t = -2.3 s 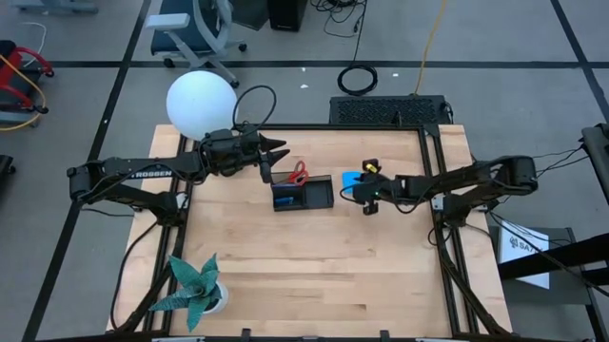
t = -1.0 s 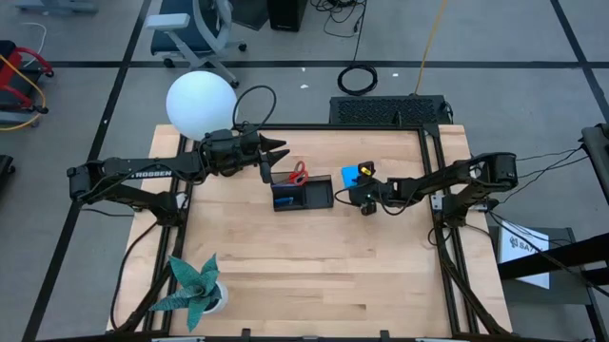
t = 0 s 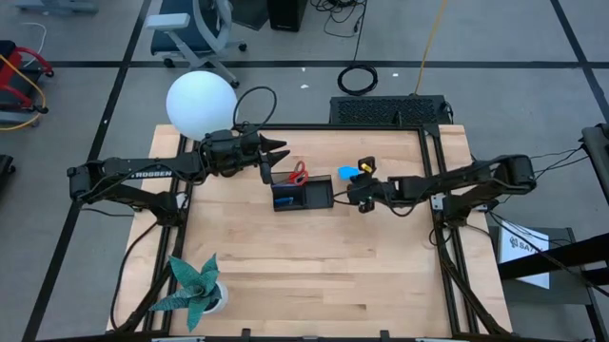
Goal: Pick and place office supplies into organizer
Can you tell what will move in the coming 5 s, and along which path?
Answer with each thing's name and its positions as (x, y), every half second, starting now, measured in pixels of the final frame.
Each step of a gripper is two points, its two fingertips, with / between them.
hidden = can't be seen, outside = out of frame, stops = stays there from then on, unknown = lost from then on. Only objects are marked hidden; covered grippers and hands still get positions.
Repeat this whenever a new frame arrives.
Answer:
blue sticky note pad: (349, 175) (345, 176) (335, 178) (324, 183) (317, 191) stops
robot's left gripper: (286, 143)/(289, 151) (286, 143)/(289, 150) (286, 143)/(289, 150) (286, 143)/(289, 150) (286, 143)/(289, 150) (286, 143)/(289, 150) (286, 143)/(289, 150) (286, 143)/(289, 150) (284, 145)/(287, 152) (284, 147)/(287, 153) (290, 171)/(291, 180)
robot's right gripper: (350, 177)/(350, 177) (347, 179)/(347, 179) (341, 185)/(341, 185) (324, 189)/(324, 189) (319, 195)/(319, 195) (316, 195)/(316, 195) (315, 201)/(314, 196) (315, 205)/(313, 195) (322, 195)/(324, 183) (320, 204)/(323, 191) (326, 205)/(329, 191)

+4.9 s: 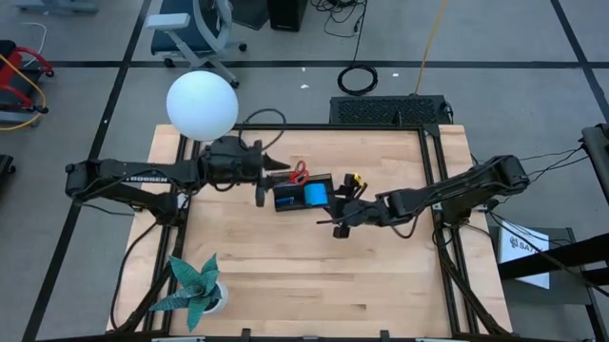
robot's left gripper: (290, 166)/(291, 175) (278, 166)/(279, 176) (252, 161)/(253, 171) (234, 162)/(235, 172) (219, 162)/(219, 171) (209, 158)/(210, 167) (211, 159)/(213, 168) (226, 167)/(228, 176) (234, 175)/(236, 184) (238, 181)/(240, 190) (241, 184)/(243, 193)
robot's right gripper: (323, 206)/(326, 193) (351, 192)/(355, 179) (378, 180)/(383, 167) (395, 174)/(400, 162) (410, 177)/(412, 164) (410, 176)/(411, 163) (403, 181)/(405, 168) (384, 210)/(384, 196) (384, 222)/(382, 207) stops

